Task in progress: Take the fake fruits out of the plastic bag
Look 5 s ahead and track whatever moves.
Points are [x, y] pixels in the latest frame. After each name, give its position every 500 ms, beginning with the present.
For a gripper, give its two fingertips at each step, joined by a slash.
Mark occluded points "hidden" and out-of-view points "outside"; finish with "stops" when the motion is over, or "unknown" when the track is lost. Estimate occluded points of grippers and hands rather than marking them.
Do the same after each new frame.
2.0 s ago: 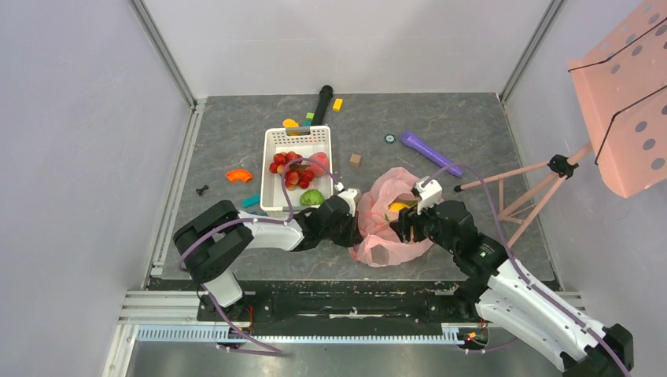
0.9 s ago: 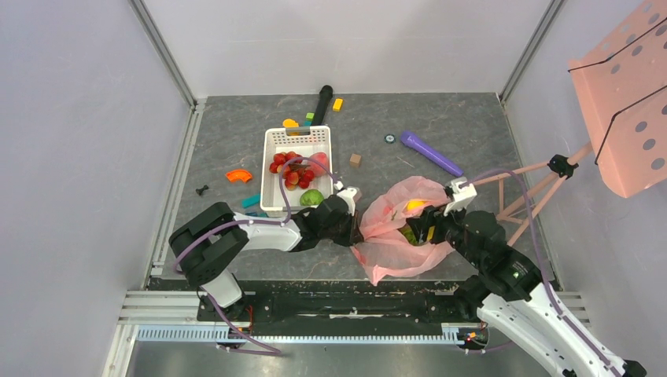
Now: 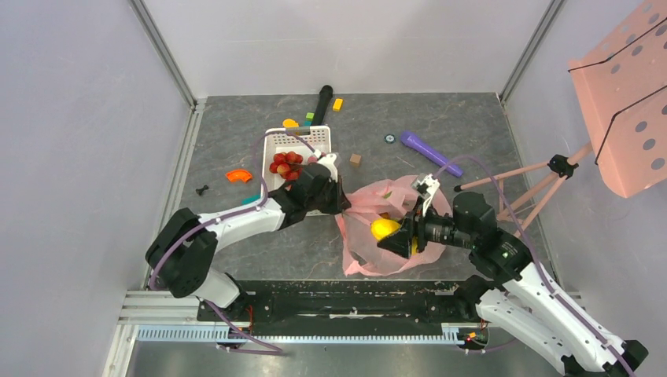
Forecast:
pink plastic bag: [393, 226] [385, 231] [377, 235] [370, 238] [368, 238] [377, 241] [389, 239] stops
yellow fake mango: [389, 230] [353, 164] [324, 149] [301, 139] [301, 151] stops
green fake grapes: hidden [394, 228] [388, 230] [382, 232] [379, 233] [384, 233] [384, 228] [390, 227] [394, 229] [396, 235] [397, 236]
robot's left gripper: [350, 205]/[350, 205] [335, 251]/[335, 251] [324, 252]/[324, 252] [319, 252]/[319, 252] [317, 253]/[317, 253] [329, 240]/[329, 240] [345, 230]/[345, 230] [353, 230]/[353, 230] [354, 234]/[354, 234] [351, 241]/[351, 241] [352, 241]/[352, 241]
robot's right gripper: [378, 242]/[387, 229] [341, 173]/[354, 163] [300, 141]/[313, 132] [295, 148]/[305, 135] [293, 153]/[308, 132] [346, 147]/[362, 130] [375, 228]/[378, 221] [378, 239]/[379, 238] [399, 233]/[401, 233] [396, 256]/[396, 256] [395, 250]/[401, 249]

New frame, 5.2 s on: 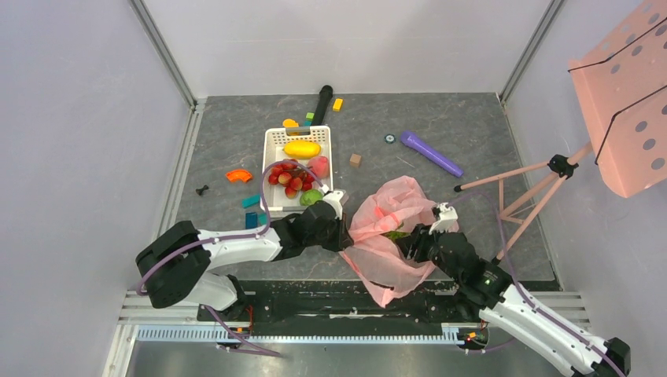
pink plastic bag: [393, 238] [397, 236] [396, 235] [395, 234] [394, 232] [394, 229] [395, 227] [394, 229] [393, 232] [386, 236] [378, 238]
green fake grapes: [397, 235] [398, 235] [397, 233] hidden hidden hidden [394, 215] [392, 210] [389, 206] [360, 174] [310, 154]
brown fake kiwi: hidden hidden hidden [384, 229] hidden hidden [384, 224] [383, 226] [382, 229] [374, 233] [367, 236]
robot's left gripper: [353, 242]/[353, 242] [356, 248]/[356, 248] [356, 252]/[356, 252] [354, 249]/[354, 249] [355, 244]/[355, 244] [355, 244]/[355, 244] [355, 244]/[355, 244] [353, 241]/[353, 241] [348, 243]/[348, 243] [340, 249]/[340, 249] [332, 252]/[332, 252]
robot's right gripper: [395, 240]/[405, 238] [403, 230]/[418, 230] [397, 226]/[409, 224] [393, 226]/[403, 219] [389, 226]/[407, 210] [397, 214]/[398, 214] [393, 203]/[393, 203] [388, 211]/[388, 211] [388, 193]/[388, 193] [358, 155]/[358, 154] [303, 135]/[304, 134]

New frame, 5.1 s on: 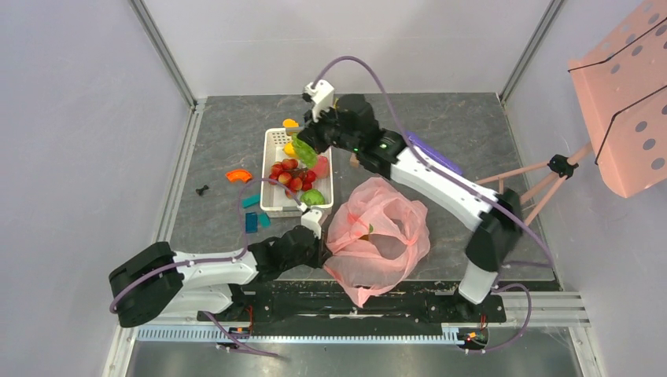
pink plastic bag: [377, 238] [375, 242] [390, 231] [400, 214] [402, 229] [403, 244] [405, 250] [415, 246] [428, 232] [427, 225] [423, 224]
brown fake kiwi: [366, 236] [362, 237] [371, 224] [379, 193] [396, 226] hidden hidden hidden hidden hidden hidden
robot's left gripper: [331, 252]/[331, 252] [328, 252]/[328, 252] [337, 236]/[337, 236] [385, 162]/[385, 162] [401, 167]/[401, 167] [386, 203]/[386, 203] [389, 209]/[389, 209] [387, 211]/[388, 212] [381, 230]/[381, 230] [383, 244]/[383, 244] [387, 249]/[387, 249]
robot's right gripper: [300, 133]/[300, 133] [293, 152]/[296, 149] [308, 139]/[332, 118] [427, 162]/[461, 159] [453, 171]/[487, 172] [385, 207]/[394, 200] [374, 237]/[380, 233] [403, 232]/[412, 230] [417, 233]/[434, 231] [418, 223]/[447, 224] [422, 222]/[453, 225]

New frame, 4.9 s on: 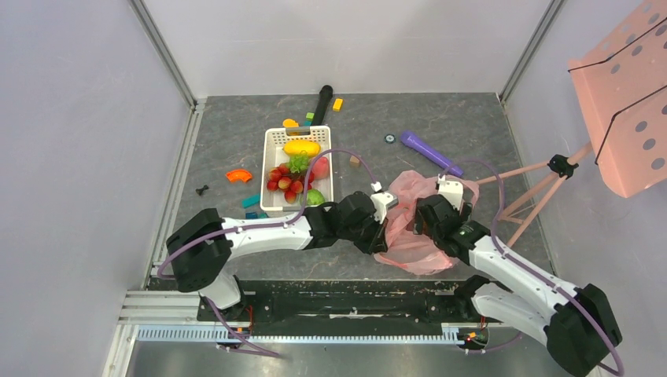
pink plastic bag: [425, 224] [418, 222] [416, 221] [416, 220] [413, 216] [408, 212] [405, 209] [407, 207] [405, 200] [403, 204] [406, 218]
brown fake kiwi: hidden hidden [415, 211] hidden hidden hidden hidden [404, 197] [400, 195] [380, 223] [378, 240]
robot's left gripper: [387, 249]/[387, 249] [386, 252]/[386, 252] [385, 254]/[385, 254] [386, 254]/[386, 254] [387, 254]/[387, 254] [389, 255]/[389, 255] [387, 254]/[387, 254] [375, 232]/[375, 232] [369, 221]/[369, 221] [361, 224]/[361, 224] [360, 211]/[366, 213]
robot's right gripper: [423, 222]/[453, 225] [414, 219]/[437, 219] [419, 212]/[430, 212] [410, 214]/[435, 213] [405, 210]/[434, 207] [398, 201]/[423, 198] [402, 193]/[418, 191] [399, 208]/[414, 203] [393, 205]/[406, 196] [399, 204]/[412, 195] [390, 218]/[402, 210]

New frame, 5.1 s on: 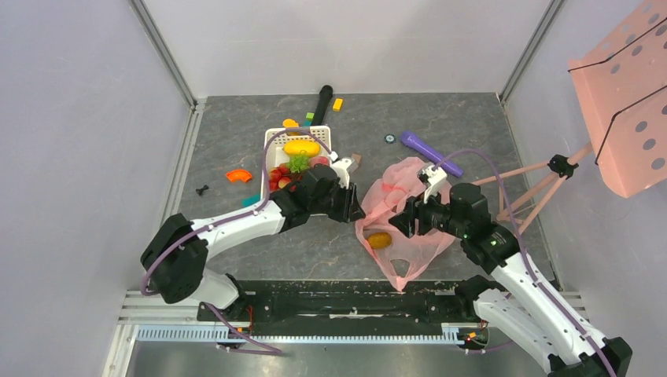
pink plastic bag: [406, 220] [406, 218] [410, 215] [408, 206] [405, 204] [405, 204] [408, 206] stops
brown fake kiwi: [379, 241] [378, 237] [378, 235] [380, 231] [383, 225] [390, 211] [374, 191] [339, 182] [317, 180] stops
robot's left gripper: [359, 213]/[365, 215] [361, 223]/[364, 224] [365, 231]/[367, 232] [367, 235]/[369, 235] [368, 236]/[370, 236] [364, 234]/[368, 235] [328, 203]/[353, 211] [263, 211]/[292, 215] [258, 217]/[288, 220] stops
robot's right gripper: [389, 220]/[401, 211] [381, 241]/[397, 232] [373, 244]/[391, 235] [372, 240]/[395, 232] [376, 232]/[393, 226] [383, 219]/[400, 212] [373, 192]/[390, 183] [326, 195]/[340, 185] [311, 188]/[327, 178] [312, 181]/[334, 166] [367, 196]/[394, 182]

